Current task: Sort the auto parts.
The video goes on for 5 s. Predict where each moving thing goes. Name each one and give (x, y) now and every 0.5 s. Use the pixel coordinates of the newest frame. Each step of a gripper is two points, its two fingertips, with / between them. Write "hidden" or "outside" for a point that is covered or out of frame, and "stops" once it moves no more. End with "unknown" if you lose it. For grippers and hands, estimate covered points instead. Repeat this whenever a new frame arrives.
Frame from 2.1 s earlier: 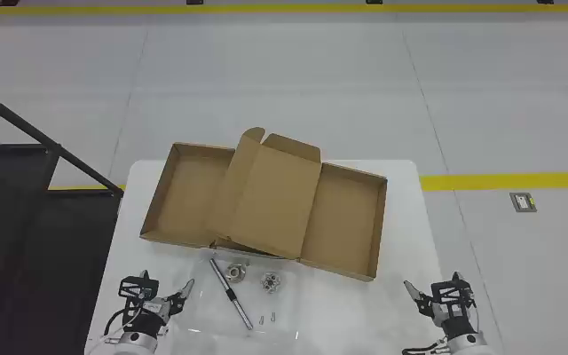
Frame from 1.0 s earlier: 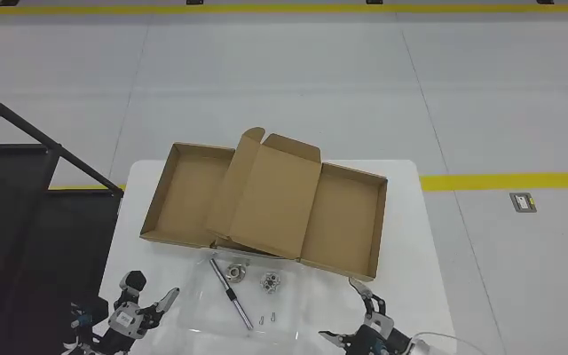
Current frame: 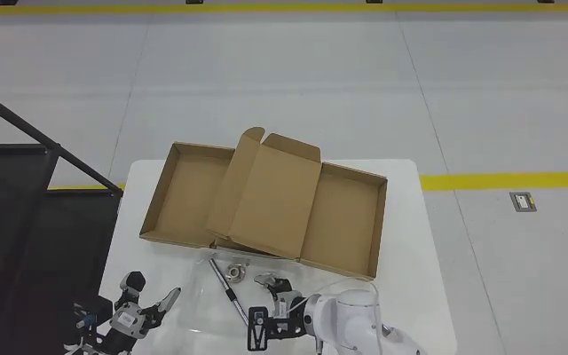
slotted metal hub: (271, 282) (271, 282) (271, 282) (269, 284) (262, 293) (254, 303) (317, 216) (334, 203) stops
robot's right gripper: (257, 338)/(260, 273) (266, 332)/(265, 272) (266, 320)/(264, 264) (267, 308)/(265, 270) (249, 310)/(246, 285) (247, 311)/(246, 284) (310, 203)/(326, 189) (325, 203)/(339, 194) (315, 206)/(350, 181) (279, 287)/(300, 228) (268, 316)/(276, 253)

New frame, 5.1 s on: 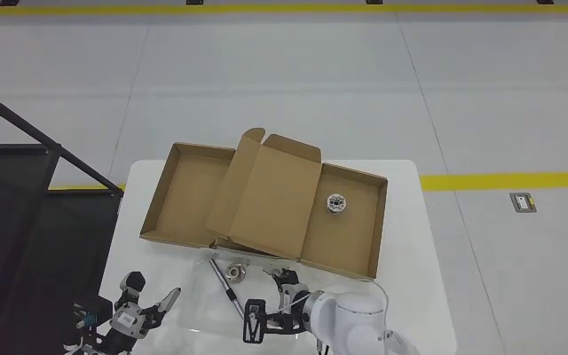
small metal bolt: hidden hidden hidden hidden hidden (300, 267) (326, 242) hidden (343, 236) hidden (343, 236)
robot's right gripper: (266, 324)/(270, 261) (268, 326)/(266, 294) (273, 329)/(270, 303) (273, 326)/(270, 309) (262, 303)/(262, 301) (281, 264)/(282, 263) (330, 245)/(331, 244) (348, 235)/(349, 234) (342, 238)/(356, 223) (328, 245)/(345, 217) (273, 315)/(271, 265)

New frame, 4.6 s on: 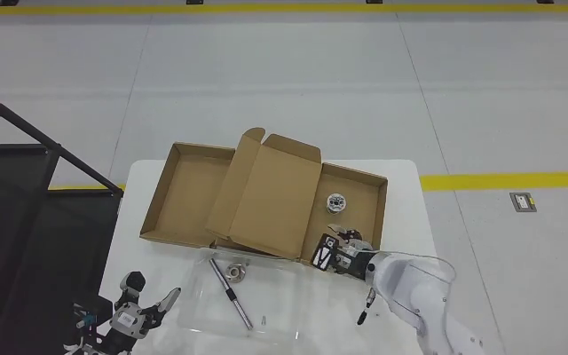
small metal bolt: (264, 320) hidden hidden hidden hidden hidden hidden hidden hidden (287, 267) (315, 242)
robot's right gripper: (317, 258)/(333, 223) (266, 322)/(260, 274) (262, 335)/(252, 280) (266, 336)/(259, 291) (264, 334)/(260, 306) (262, 330)/(259, 309) (256, 315)/(256, 315) (247, 292)/(247, 291) (261, 285)/(261, 285) (272, 268)/(272, 268) (315, 242)/(315, 241)

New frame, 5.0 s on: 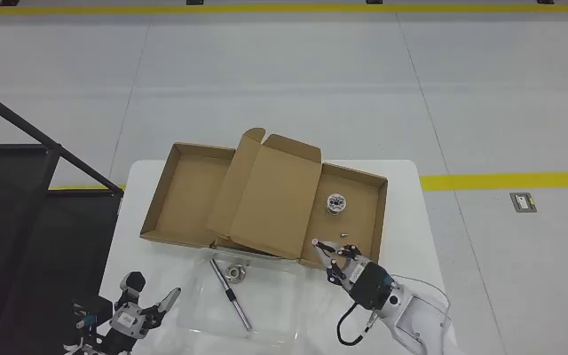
small metal bolt: (315, 242) hidden hidden hidden (342, 243) stops
robot's left gripper: (134, 272)/(181, 292) (134, 272)/(181, 292) (134, 272)/(181, 292) (134, 271)/(181, 291) (149, 262)/(197, 310) (199, 262)/(225, 324) (203, 258)/(230, 320) (234, 275)/(223, 331) (240, 275)/(220, 327) (243, 275)/(212, 317) (244, 280)/(221, 304)
robot's right gripper: (315, 242)/(315, 241) (337, 237)/(337, 237) (334, 241)/(341, 235) (325, 244)/(341, 228) (311, 293)/(349, 241) outside/(337, 287) outside/(338, 290) outside/(356, 285) outside/(361, 287) stops

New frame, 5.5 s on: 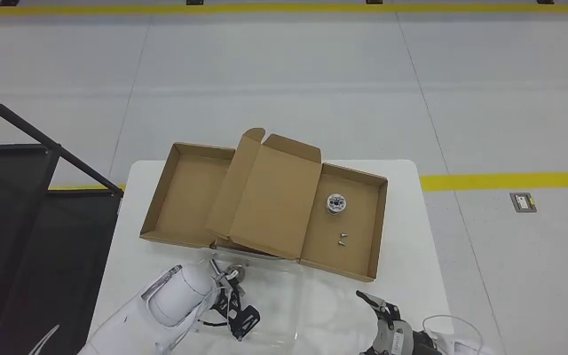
metal rod with black band: (231, 296) (231, 296) (231, 296) (230, 295) (230, 294) (230, 294) (232, 294) (236, 290) (242, 282) (239, 247) (219, 219)
robot's left gripper: (244, 284)/(226, 302) (241, 291)/(225, 307) (241, 294)/(225, 312) (235, 292)/(221, 311) (234, 289)/(221, 307) (234, 290)/(226, 301) (239, 295)/(236, 298) (243, 293)/(240, 297) (248, 290)/(245, 294) (255, 242)/(255, 247) (225, 210)/(227, 216)

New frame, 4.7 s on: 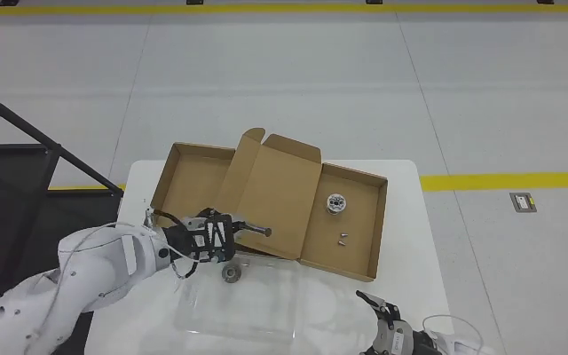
metal rod with black band: (234, 225) (208, 214) (190, 193) (180, 190) (182, 194) (192, 197) (197, 199) stops
robot's left gripper: (244, 220)/(244, 226) (225, 210)/(227, 216) (189, 183)/(192, 186) (176, 183)/(180, 186) (186, 186)/(189, 188) (190, 189)/(199, 196) (184, 163)/(210, 179) (202, 167)/(224, 199) (215, 223)/(225, 284) (216, 231)/(231, 289) (210, 257)/(232, 312)

